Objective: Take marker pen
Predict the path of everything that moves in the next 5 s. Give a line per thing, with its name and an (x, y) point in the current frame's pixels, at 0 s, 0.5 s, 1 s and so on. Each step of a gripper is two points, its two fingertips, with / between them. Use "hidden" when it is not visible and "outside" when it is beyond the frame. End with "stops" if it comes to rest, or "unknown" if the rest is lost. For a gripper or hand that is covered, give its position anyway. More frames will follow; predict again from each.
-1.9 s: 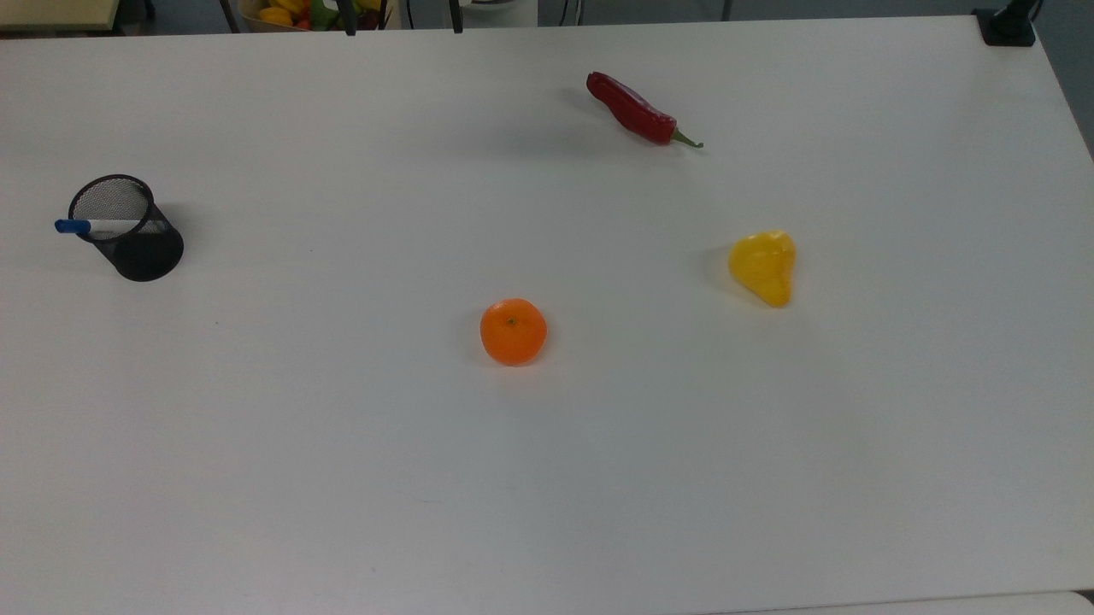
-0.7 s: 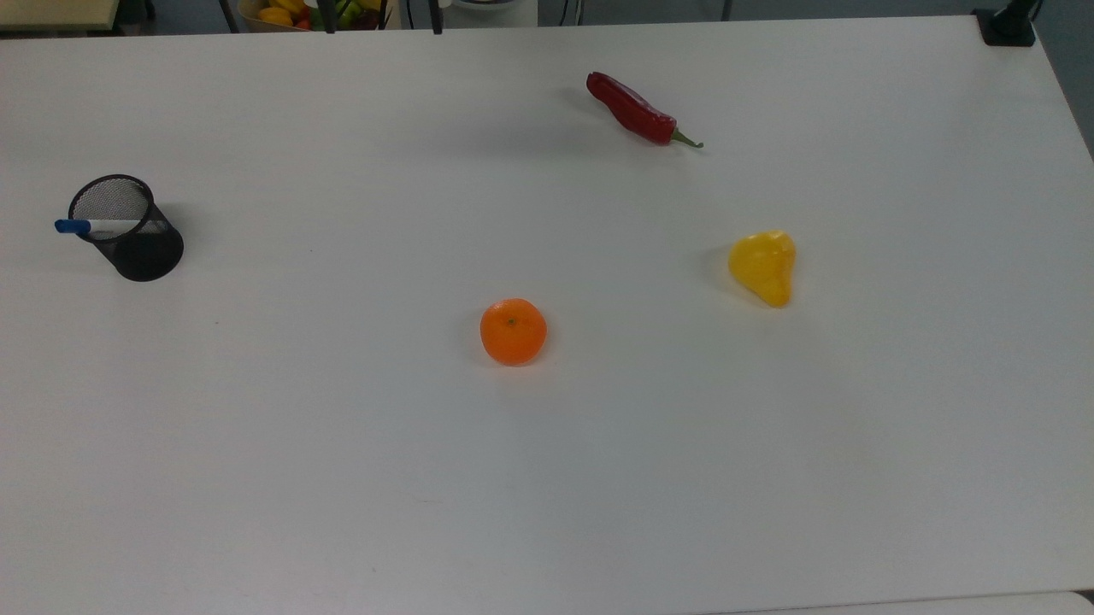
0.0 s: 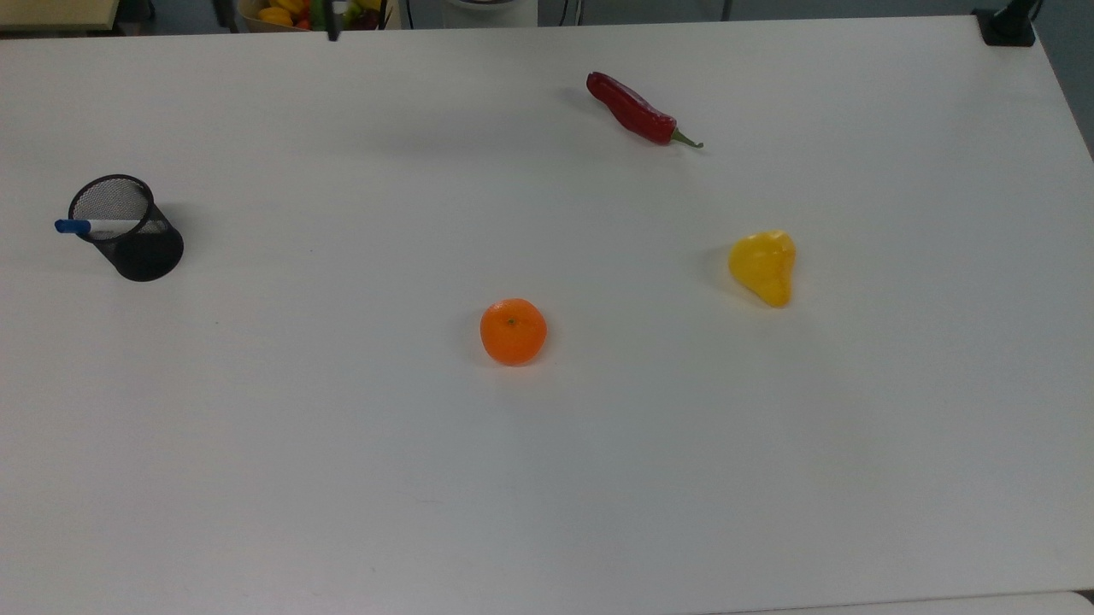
white marker pen with blue cap: (108, 226) (108, 226) (108, 226) (108, 226) (108, 226) (108, 226) (107, 225) (100, 223) (76, 212) (24, 166) (68, 118)
black mesh pen holder: (126, 227) (126, 227) (126, 227) (126, 227) (126, 227) (126, 227) (126, 227) (111, 221) stops
gripper: (230, 25)/(329, 38) (113, 26)/(209, 51) (44, 56)/(123, 85) (16, 110)/(76, 139) (18, 161)/(75, 190) (40, 203)/(85, 226) (45, 226)/(88, 248) (48, 234)/(82, 251) (45, 234)/(60, 243) outside outside/(16, 117)

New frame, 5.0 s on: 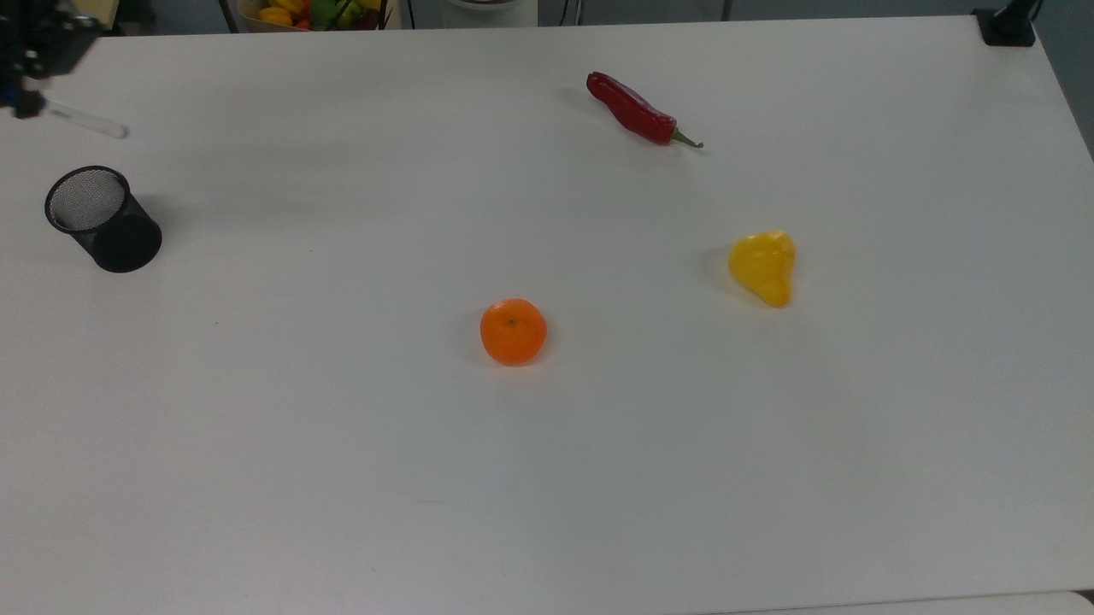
white marker pen with blue cap: (70, 116) (285, 150) (421, 165) (461, 199) (472, 220) (478, 236) (482, 252) (490, 253) stops
gripper: (4, 110)/(24, 119) (244, 169)/(264, 172) (409, 195)/(427, 195) (452, 239)/(468, 238) (464, 269)/(480, 268) (473, 285)/(489, 284) (456, 285)/(502, 282) (436, 279)/(512, 273) (409, 180)/(493, 176) (381, 25)/(473, 27) outside

